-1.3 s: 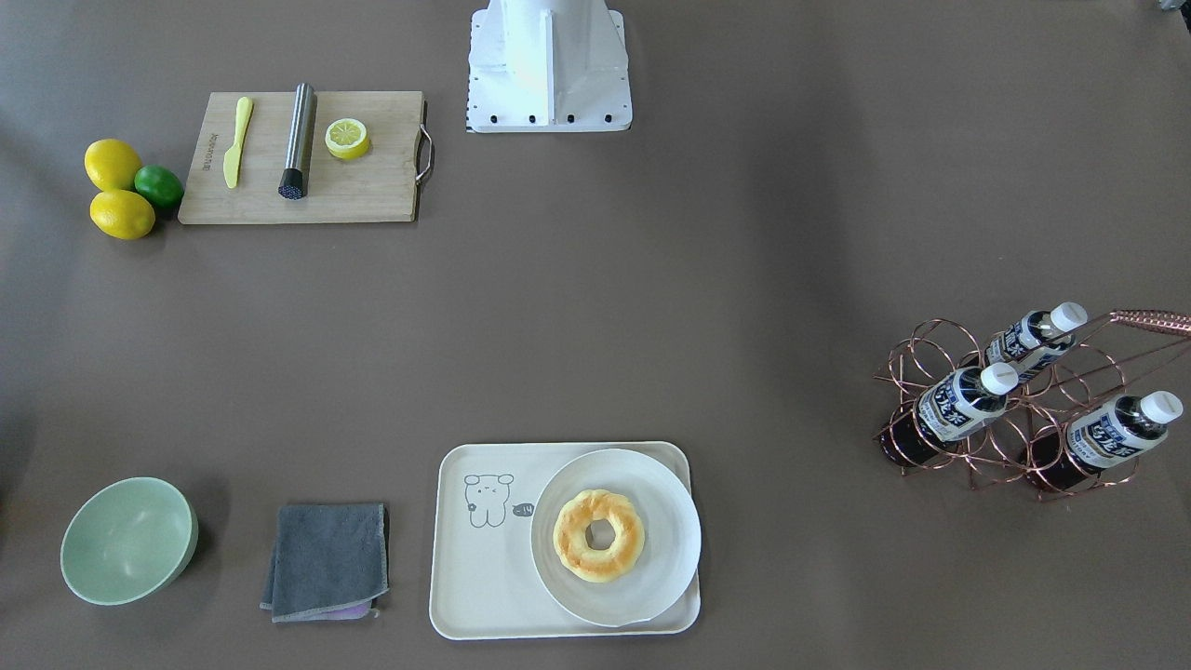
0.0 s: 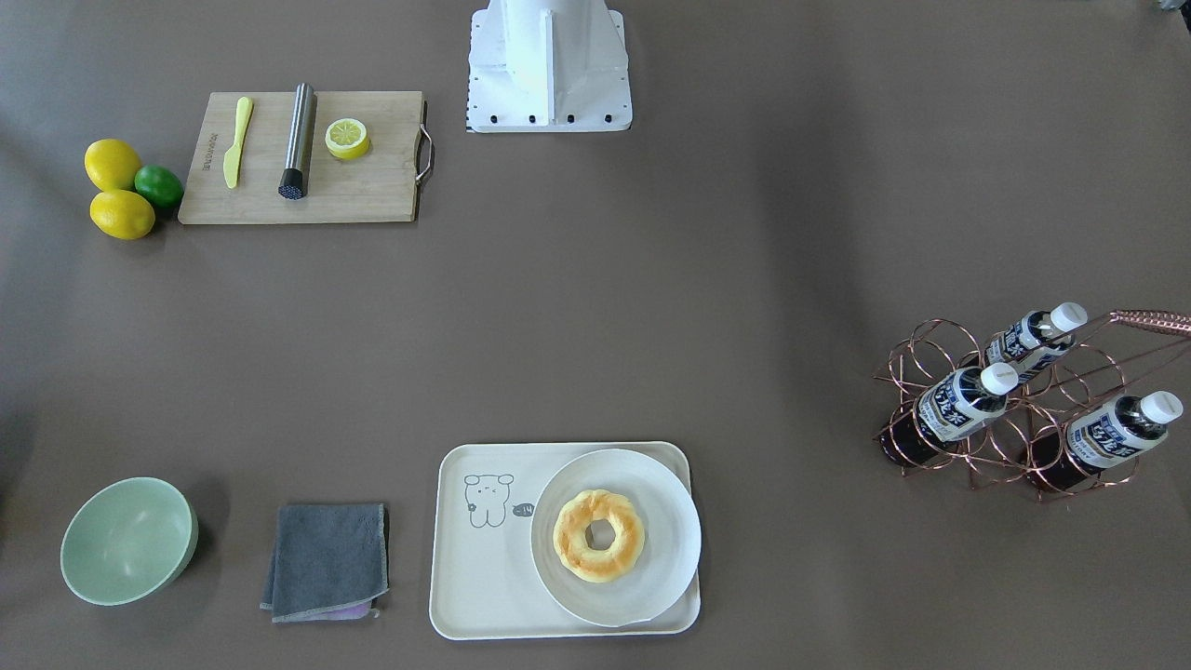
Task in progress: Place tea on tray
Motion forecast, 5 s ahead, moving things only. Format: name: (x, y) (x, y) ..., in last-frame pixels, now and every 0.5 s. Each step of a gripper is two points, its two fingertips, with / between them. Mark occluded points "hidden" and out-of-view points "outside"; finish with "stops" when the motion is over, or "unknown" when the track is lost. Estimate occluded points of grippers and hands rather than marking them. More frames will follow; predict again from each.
tea bottle with white cap: (1016, 348) (1016, 348) (1016, 348) (1016, 348) (1016, 348) (1016, 348) (1016, 348) (1016, 348) (1018, 347) (1029, 341) (1040, 335)
robot's left gripper: outside outside outside outside outside/(1144, 220) (1152, 295)/(1071, 276) (1111, 313)/(1038, 297) (1094, 319)/(1043, 307) (1089, 322)/(1045, 312) (1077, 320)/(1049, 314) (1119, 297)/(1090, 289)

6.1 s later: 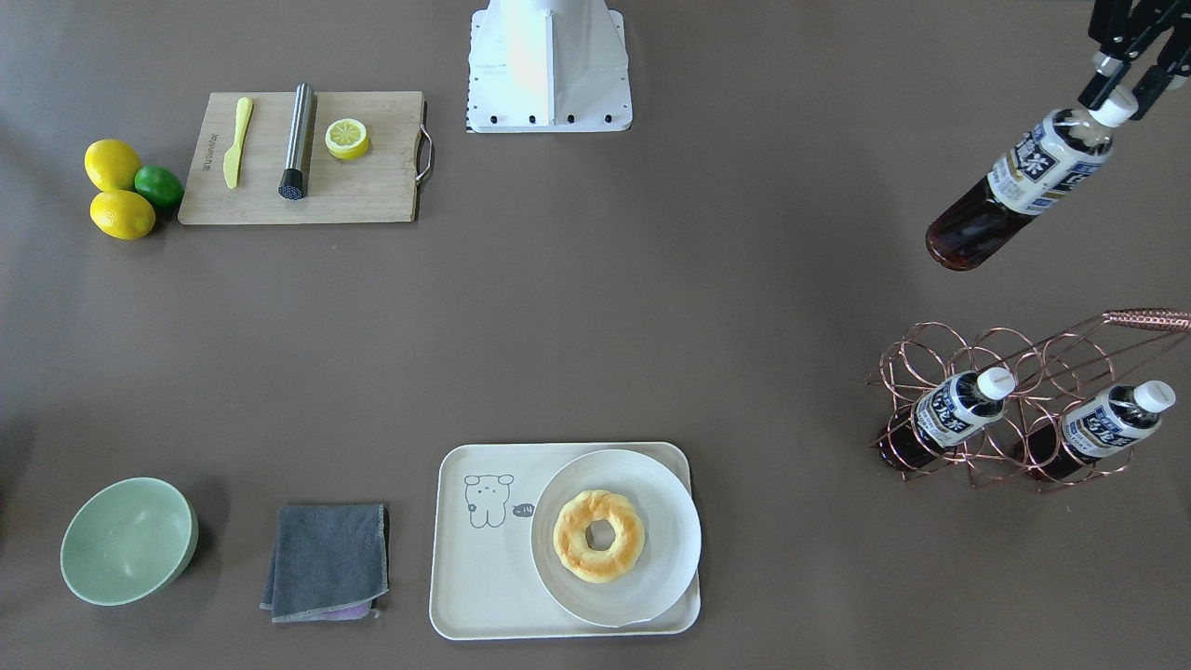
tea bottle with white cap: (1025, 186) (868, 197) (710, 208) (596, 219) (578, 231) (560, 243) (553, 247) stops
robot's left gripper: (1136, 119)/(1103, 110) (918, 111)/(885, 106) (673, 144)/(641, 144) (595, 209)/(566, 209) (580, 210)/(553, 209) (568, 207)/(542, 205) (579, 202)/(528, 198) (644, 179)/(564, 174) (766, 197)/(685, 191) (855, 198)/(772, 193) (893, 206)/(811, 202)
robot's right gripper: outside outside outside outside outside outside outside outside (138, 231)/(64, 261) (363, 228)/(292, 251) (506, 183)/(431, 202)

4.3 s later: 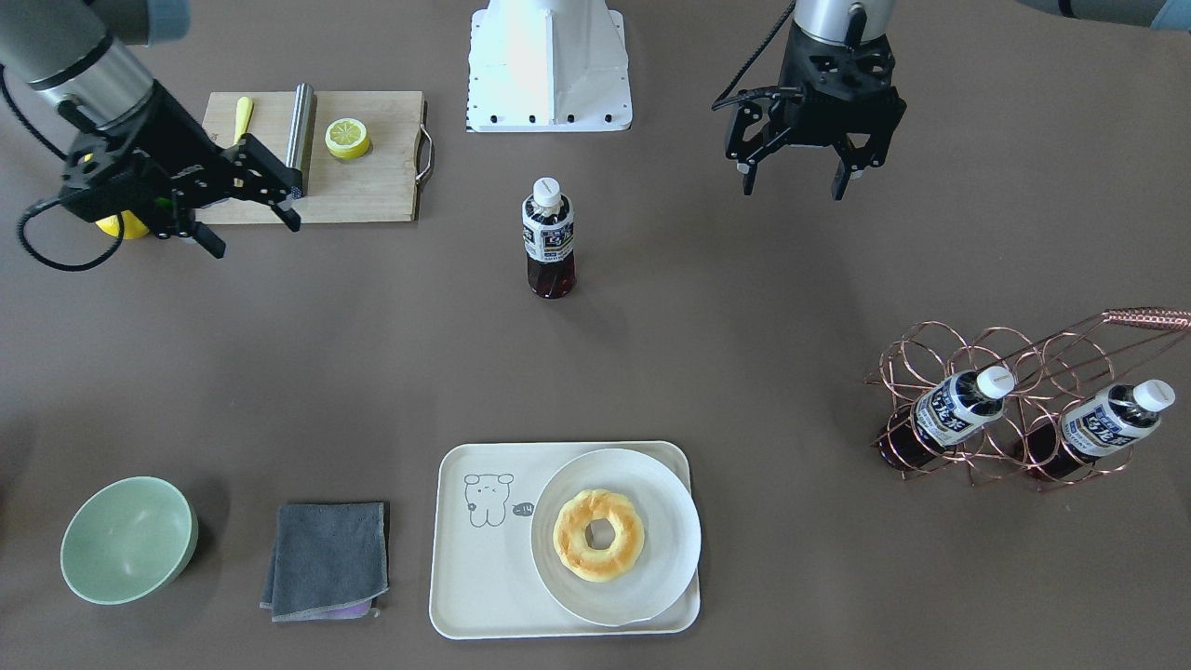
tea bottle with white cap: (549, 244) (549, 244) (549, 244) (549, 244) (549, 244) (549, 248) (548, 273) (548, 297) (534, 347) (506, 424) (477, 501)
robot's left gripper: (826, 196)/(744, 191) (877, 203)/(794, 199) (932, 210)/(849, 204) (956, 214)/(876, 203) (955, 212)/(875, 201) (955, 208)/(875, 197) (957, 207)/(877, 197) (959, 207)/(879, 197) (977, 189)/(897, 180) (985, 172)/(904, 163) (984, 169)/(903, 159)
robot's right gripper: (285, 230)/(213, 256) (464, 200)/(391, 220) (549, 173)/(472, 189) (574, 178)/(501, 188) (574, 180)/(515, 185) (574, 186)/(519, 190) (567, 190)/(534, 193) (568, 210)/(540, 213) (547, 308)/(516, 311) (498, 446)/(464, 449) (481, 486)/(447, 489)

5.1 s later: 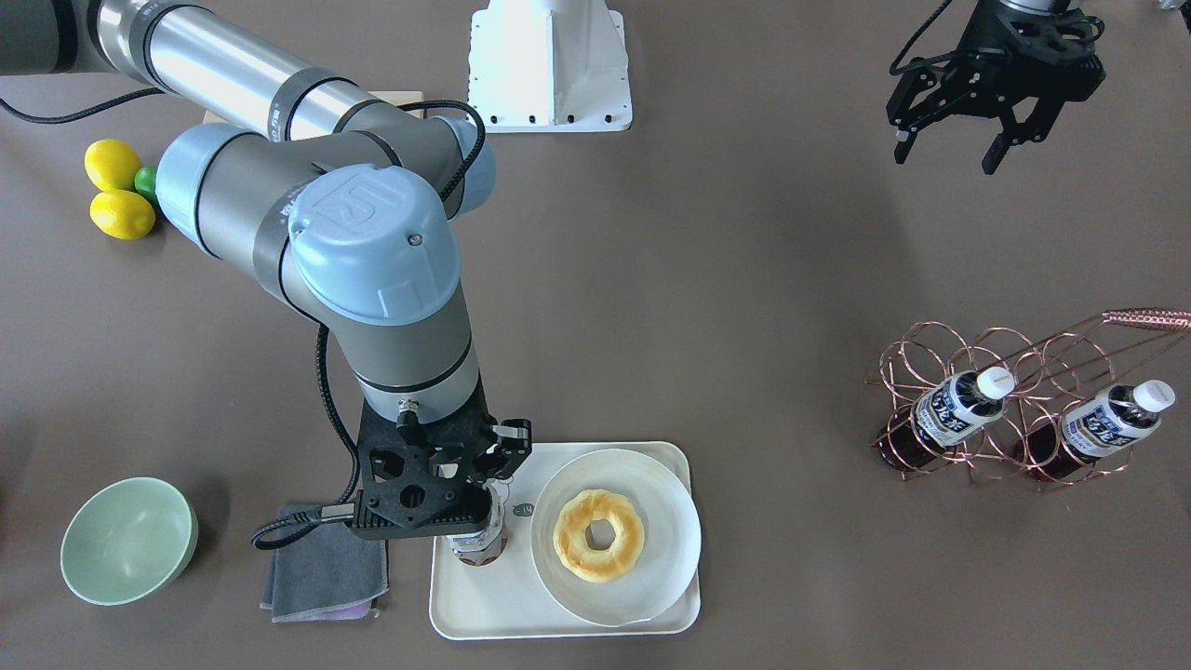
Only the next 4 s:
robot's left gripper: (984, 169)/(903, 159) (984, 169)/(903, 160) (985, 170)/(904, 160) (985, 169)/(904, 159) (1013, 164)/(931, 155) (1178, 152)/(1092, 141) outside outside outside
robot's right gripper: (482, 492)/(448, 494) (484, 496)/(451, 499) (487, 493)/(454, 496) (504, 486)/(441, 492) (425, 435)/(326, 446) (166, 340)/(61, 364) outside outside outside

